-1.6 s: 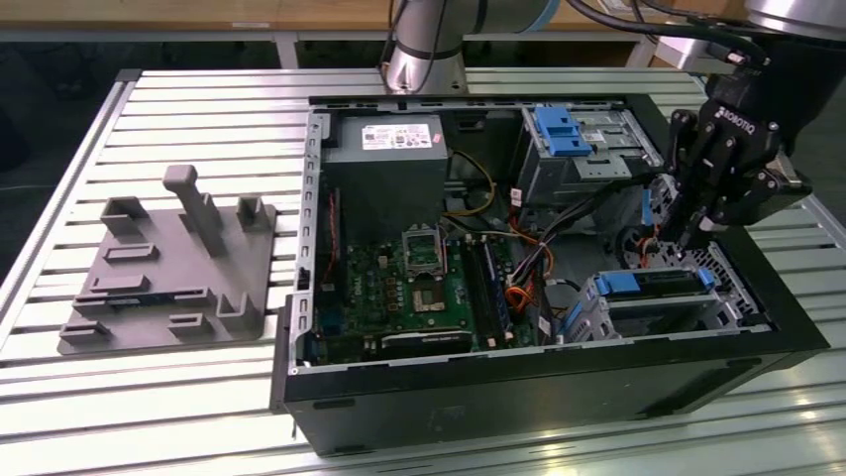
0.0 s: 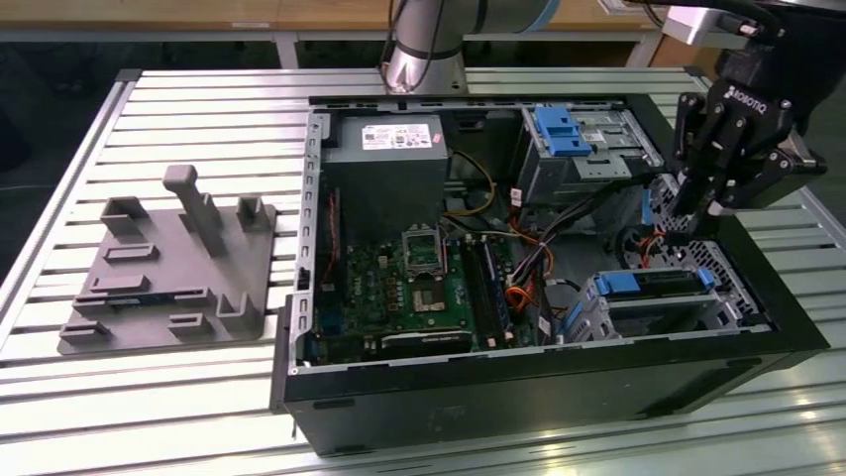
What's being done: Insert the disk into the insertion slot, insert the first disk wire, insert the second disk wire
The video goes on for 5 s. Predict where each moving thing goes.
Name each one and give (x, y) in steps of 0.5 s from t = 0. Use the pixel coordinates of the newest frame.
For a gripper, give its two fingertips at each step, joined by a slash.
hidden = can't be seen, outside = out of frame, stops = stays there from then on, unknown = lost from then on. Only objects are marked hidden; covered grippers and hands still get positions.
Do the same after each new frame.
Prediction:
gripper: (680, 217)/(697, 234) (676, 221)/(693, 239) (673, 225)/(690, 243) (672, 227)/(688, 245) (670, 229)/(686, 247) (670, 230)/(686, 247) (672, 233)/(683, 245) stops

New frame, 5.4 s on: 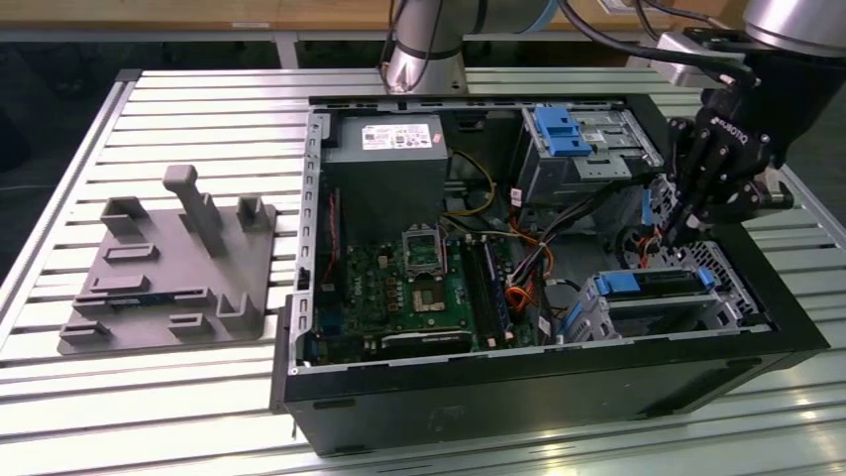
gripper: (672, 237)/(676, 242) (674, 242)/(677, 247) (675, 249)/(679, 254) (675, 249)/(678, 254) (676, 250)/(680, 255) (679, 254)/(683, 259) stops

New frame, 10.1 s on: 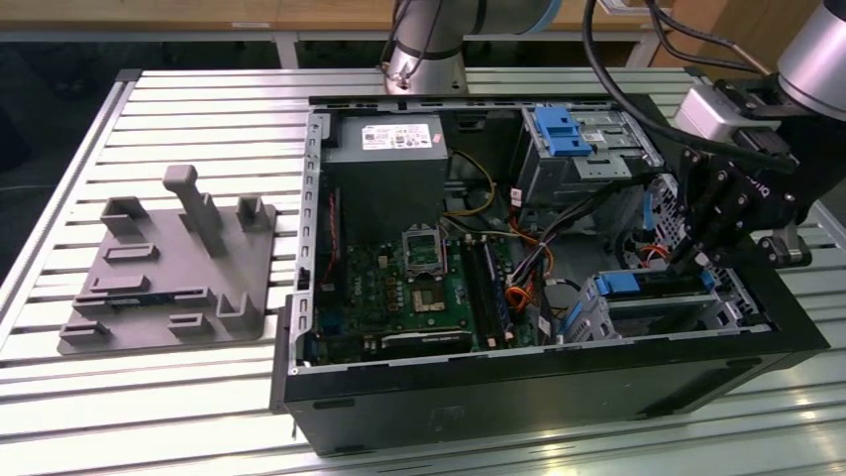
gripper: (678, 266)/(682, 272) (678, 267)/(681, 273) (677, 268)/(680, 274) (675, 269)/(679, 275) (674, 272)/(678, 277) (672, 271)/(678, 280) (676, 255)/(691, 278) (688, 240)/(705, 264) (698, 229)/(715, 253) stops

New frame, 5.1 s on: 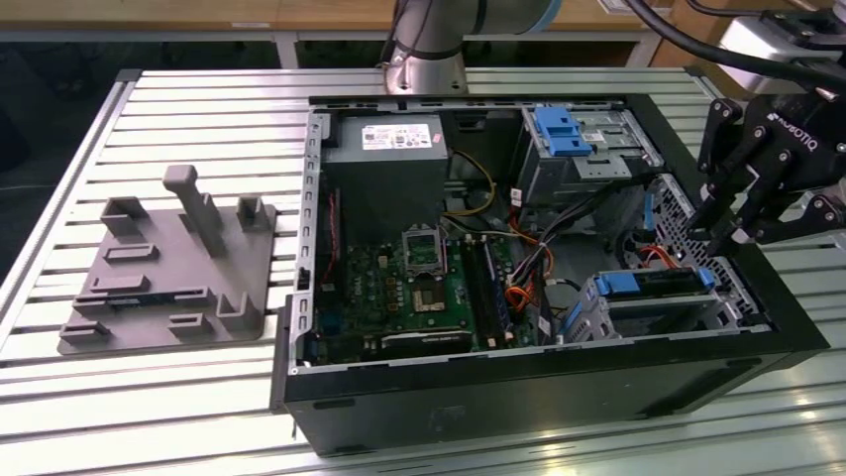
gripper: (698, 229)/(715, 252) (697, 227)/(715, 251) (687, 212)/(704, 234) (677, 197)/(693, 217) (672, 189)/(688, 208) (673, 185)/(689, 204) (671, 180)/(693, 205) (672, 181)/(697, 207) (673, 187)/(701, 210) (666, 185)/(694, 205) (659, 181)/(686, 199)

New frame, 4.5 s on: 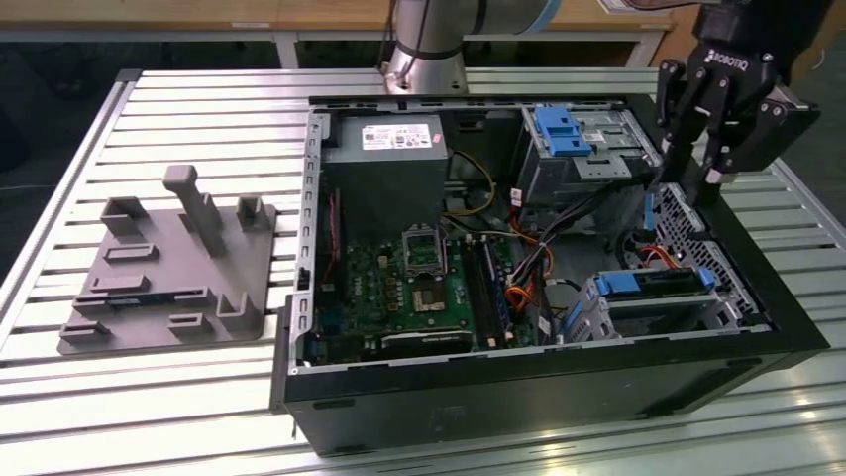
gripper: (666, 185)/(694, 205) (659, 181)/(686, 199) (652, 183)/(674, 196) (644, 188)/(665, 200) (639, 194)/(659, 206) (637, 200)/(658, 212) (635, 206)/(655, 217) (633, 210)/(653, 222) (633, 213)/(654, 226) (634, 218)/(654, 230) (634, 223)/(655, 235)

